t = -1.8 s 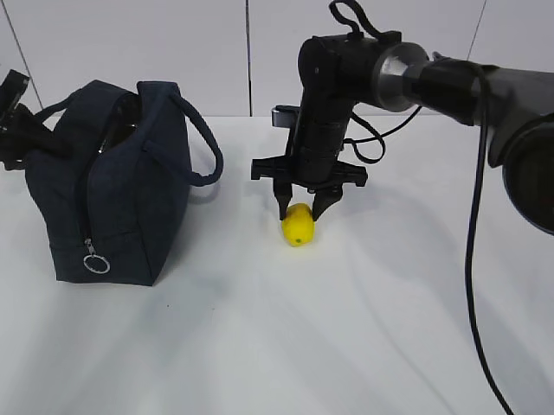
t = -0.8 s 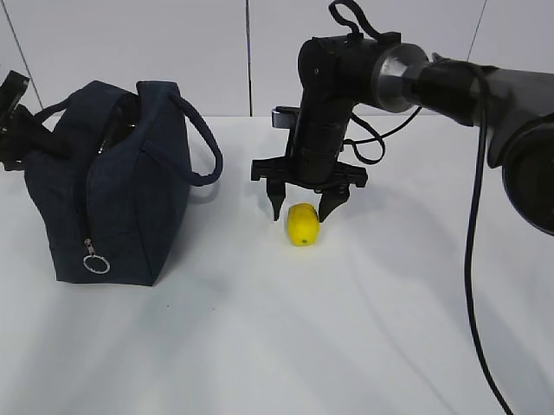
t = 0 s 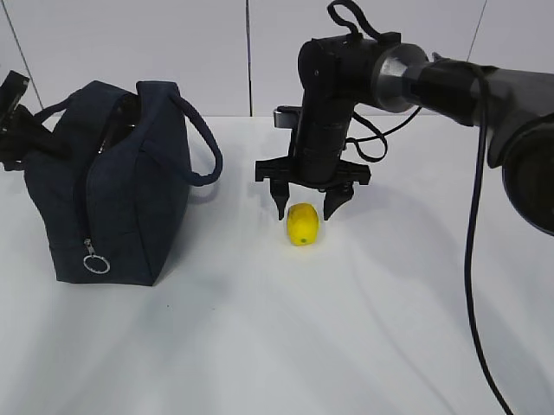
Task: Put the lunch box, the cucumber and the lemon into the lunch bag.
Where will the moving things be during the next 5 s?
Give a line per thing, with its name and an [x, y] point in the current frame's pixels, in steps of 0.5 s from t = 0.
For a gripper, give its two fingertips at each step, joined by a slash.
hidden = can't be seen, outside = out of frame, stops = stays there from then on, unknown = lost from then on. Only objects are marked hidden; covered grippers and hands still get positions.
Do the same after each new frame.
yellow lemon: [303, 224] [303, 224] [304, 224] [287, 209] [229, 165] [161, 117] [140, 113] [148, 134] [149, 156] [124, 182] [116, 185]
navy zippered lunch bag: [113, 182] [113, 182] [113, 182] [113, 181] [115, 180] [118, 179] [130, 178] [143, 178] [146, 177] [141, 176] [132, 176]
robot's left gripper: [72, 157]/[72, 157] [72, 157]/[72, 157] [71, 158]/[71, 158] [71, 158]/[71, 158] [77, 146]/[77, 146] [84, 134]/[84, 134] [121, 131]/[121, 131] [128, 123]/[128, 123] [126, 123]/[127, 123] [105, 128]/[105, 128] [93, 139]/[93, 139]
robot's right gripper: [292, 212]/[332, 213] [290, 221]/[329, 223] [295, 223]/[328, 224] [292, 224]/[317, 225] [211, 126]/[236, 137] [149, 61]/[174, 80] [142, 99]/[165, 117] [148, 118]/[171, 134] [151, 129]/[180, 148] [138, 124]/[173, 150] [115, 101]/[148, 129]

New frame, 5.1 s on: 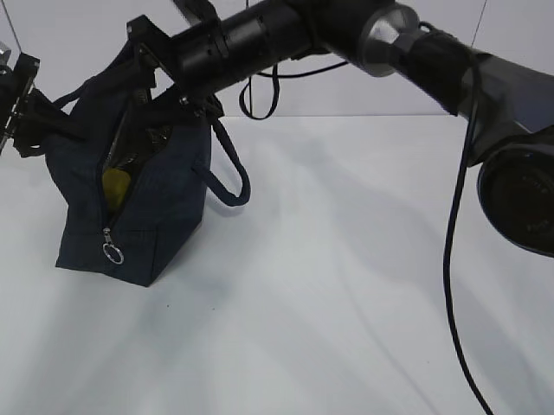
navy zippered lunch bag: [131, 176] [127, 178] [127, 178] [127, 178] [128, 178] [133, 177] [178, 166] [204, 148] [240, 153] [273, 162] [272, 170]
robot's left gripper: [93, 140]/[93, 140] [87, 150]/[87, 150] [86, 150]/[86, 150] [86, 150]/[86, 150] [88, 146]/[88, 146] [95, 139]/[95, 139] [160, 130]/[160, 130] [193, 92]/[193, 92] [237, 101]/[237, 101] [244, 128]/[244, 128] [244, 132]/[244, 131]
robot's right gripper: [114, 88]/[147, 115] [189, 56]/[228, 70] [198, 96]/[236, 108] [189, 123]/[225, 136] [188, 123]/[225, 136] [211, 129]/[220, 132] [234, 120]/[235, 121] [270, 97]/[271, 97] [313, 106]/[315, 106] [325, 101]/[327, 100] [325, 116]/[329, 115]

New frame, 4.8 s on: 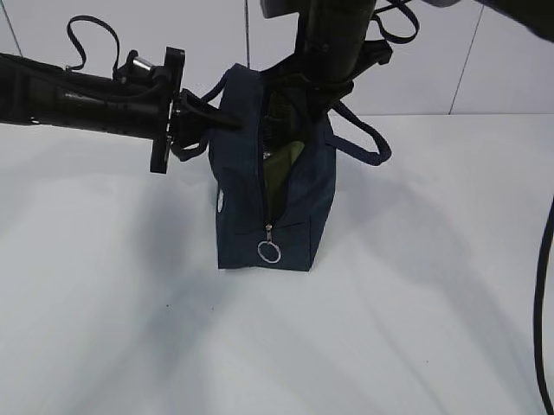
robot's left gripper: [244, 129]/[244, 129] [237, 145]/[242, 129] [201, 121]/[207, 92] [185, 85]/[192, 58] [83, 127]/[100, 117] outside/[9, 31] outside outside outside outside outside
robot's right gripper: [326, 110]/[327, 109] [310, 119]/[333, 113] [312, 70]/[341, 65] outside outside [454, 36]/[478, 27] [424, 125]/[447, 118] [392, 142]/[413, 136] [363, 218]/[382, 207] [309, 269]/[324, 256] [308, 286]/[322, 278]

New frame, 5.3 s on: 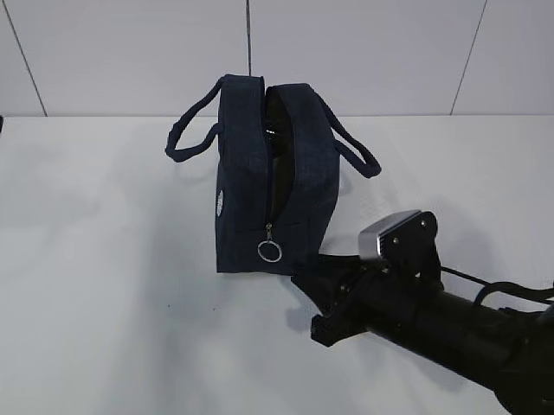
robot's left gripper: outside outside outside outside stops
robot's right gripper: [301, 273]/[315, 265] [290, 265]/[305, 257] [285, 257]/[299, 250] [283, 256]/[297, 249] [283, 262]/[297, 255] [272, 267]/[296, 254] [259, 257]/[282, 244] [257, 253]/[280, 240] [260, 257]/[279, 246] [261, 253]/[278, 243] [269, 248]/[271, 247]

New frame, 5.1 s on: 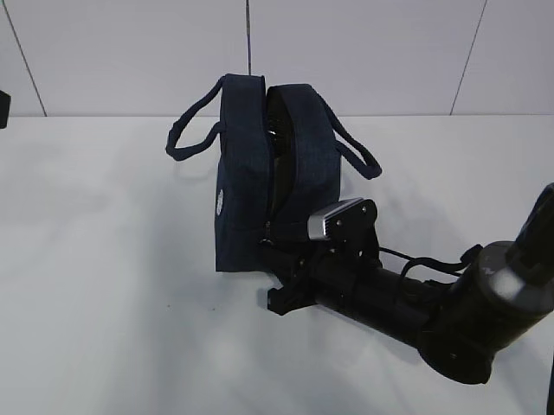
robot's left gripper: outside outside outside/[11, 205] [65, 215]/[81, 223] [119, 201]/[135, 212] [148, 217]/[162, 230] [195, 205]/[210, 219] [200, 215]/[216, 229] [220, 210]/[241, 229] [224, 215]/[246, 234] [227, 220]/[249, 236]
robot's right gripper: [270, 248]/[270, 247] [267, 245]/[268, 245] [267, 237]/[268, 236] [277, 233]/[278, 233] [292, 234]/[293, 233] [294, 222]/[295, 221] [295, 208]/[296, 207] [290, 184]/[292, 183] [289, 175]/[290, 174] [291, 172]/[292, 171] [295, 168]/[296, 168]

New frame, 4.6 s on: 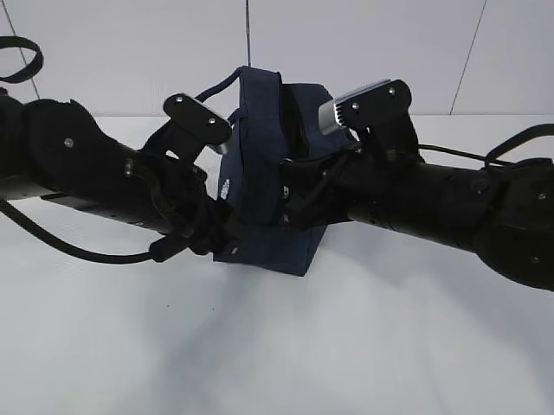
robot's left gripper: [224, 217]/[246, 236] [227, 220]/[251, 237] [230, 204]/[262, 226] [251, 215]/[256, 219] [253, 221]/[254, 222] [252, 228]/[253, 228] [252, 229]/[253, 229] [252, 229]/[253, 230] [252, 233]/[252, 233] stops
robot's right gripper: [292, 171]/[293, 171] [295, 168]/[296, 168] [295, 165]/[296, 164] [297, 161]/[298, 161] [309, 150]/[310, 150] [307, 131]/[308, 131] [303, 107]/[304, 107] [310, 83]/[312, 83] [307, 70]/[308, 70] [311, 71]/[312, 71] [310, 59]/[311, 59]

